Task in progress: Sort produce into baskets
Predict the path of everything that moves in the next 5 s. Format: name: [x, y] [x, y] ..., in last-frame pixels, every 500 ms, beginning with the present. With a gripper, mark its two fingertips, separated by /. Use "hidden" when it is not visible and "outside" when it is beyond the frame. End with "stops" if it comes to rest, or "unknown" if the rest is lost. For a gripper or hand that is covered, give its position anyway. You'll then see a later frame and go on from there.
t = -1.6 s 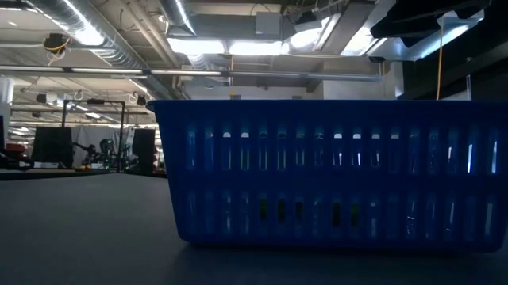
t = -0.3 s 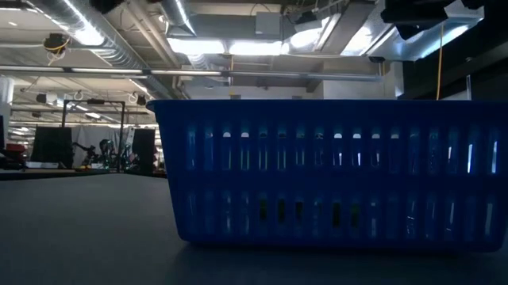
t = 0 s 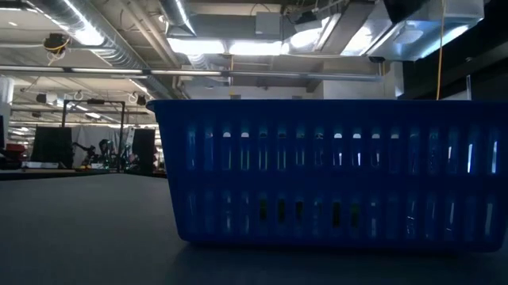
robot's left gripper: outside outside outside outside outside outside [186, 41]/[193, 31] [189, 45]/[196, 38] stops
robot's right gripper: outside outside outside outside outside outside [260, 73]/[261, 73] [276, 109]/[277, 110] [273, 134]/[274, 134] [268, 152]/[269, 152] [269, 154]/[274, 156]

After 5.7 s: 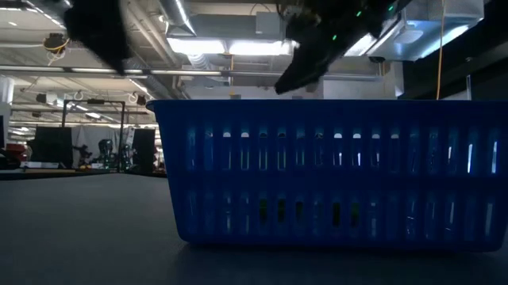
robot's left gripper: [131, 76]/[136, 59] outside outside outside outside outside outside outside [45, 54]/[34, 41] [155, 24]/[155, 13] [212, 22]/[215, 13]
robot's right gripper: [276, 82]/[278, 88] [296, 67]/[286, 76] [303, 75]/[293, 82] [302, 75]/[294, 83] [302, 76]/[294, 84] [299, 80]/[294, 87] [299, 81]/[294, 87] [299, 80]/[294, 86] [292, 71]/[288, 80] [269, 63]/[264, 83] [221, 5]/[221, 32]

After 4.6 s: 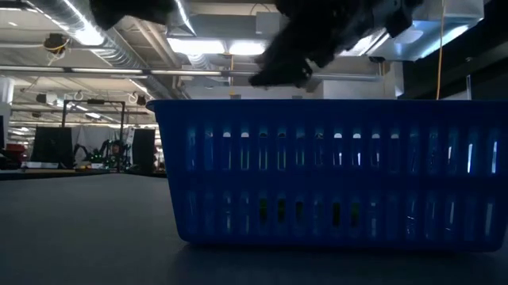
robot's left gripper: [170, 22]/[170, 11] [218, 23]/[222, 15] [224, 18]/[228, 10] [220, 16]/outside [181, 28]/[186, 10] [168, 52]/[174, 39] [169, 53]/[174, 40] [164, 55]/[167, 40] [131, 87]/[120, 57] outside outside
robot's right gripper: [258, 53]/[254, 76] [220, 3]/[220, 26] [219, 12]/[219, 13] [222, 15]/[222, 16] [261, 61]/[261, 62] [285, 132]/[285, 132] [287, 156]/[288, 157] [277, 97]/[276, 105] [278, 67]/[274, 80] [287, 69]/[280, 83] [289, 70]/[281, 84]

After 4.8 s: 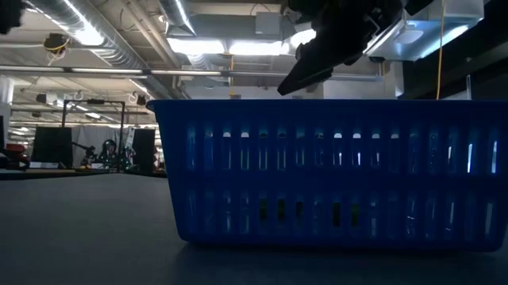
green vegetable: hidden hidden hidden [86, 17] [169, 83] [243, 182] [231, 215] stops
robot's left gripper: outside outside outside [36, 54]/[24, 39] [240, 39]/[238, 25] [257, 117]/[257, 100] [257, 118]/[254, 99] [248, 129]/[243, 114] [250, 128]/[247, 114] [251, 113]/[250, 93] [196, 81]/[185, 61]
robot's right gripper: [289, 70]/[281, 84] [289, 71]/[281, 84] [300, 55]/[288, 73] [400, 7]/[368, 41] outside outside outside outside outside outside outside

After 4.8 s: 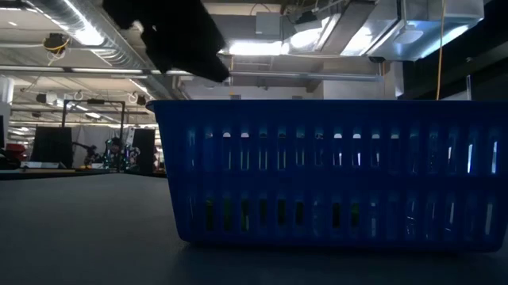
robot's left gripper: [228, 77]/[223, 50] [170, 110]/[158, 101] [184, 117]/[181, 104] [199, 114]/[202, 101] stops
robot's right gripper: outside [396, 89]/[395, 89] [292, 95]/[293, 95] [282, 141]/[282, 141] [278, 140]/[280, 140] [324, 115]/[326, 117] [452, 126]/[446, 123] outside outside outside outside

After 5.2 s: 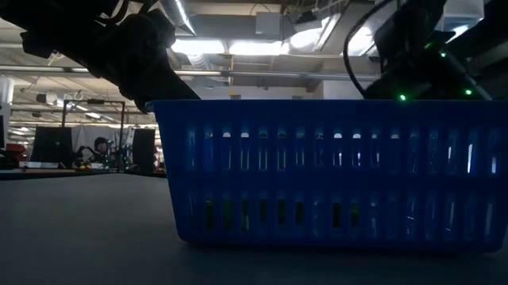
robot's left gripper: [201, 113]/[202, 105] [201, 113]/[202, 106] [200, 113]/[201, 106] [201, 113]/[201, 106] [184, 87]/[182, 77] [165, 83]/[162, 73] [167, 99]/[164, 92] [169, 99]/[166, 91] stops
robot's right gripper: outside outside outside outside [488, 157]/[485, 157] [372, 112]/[371, 113] [281, 109]/[282, 110] [274, 131]/[276, 132] [344, 102]/[338, 104] [442, 115]/[428, 115] outside/[494, 147]

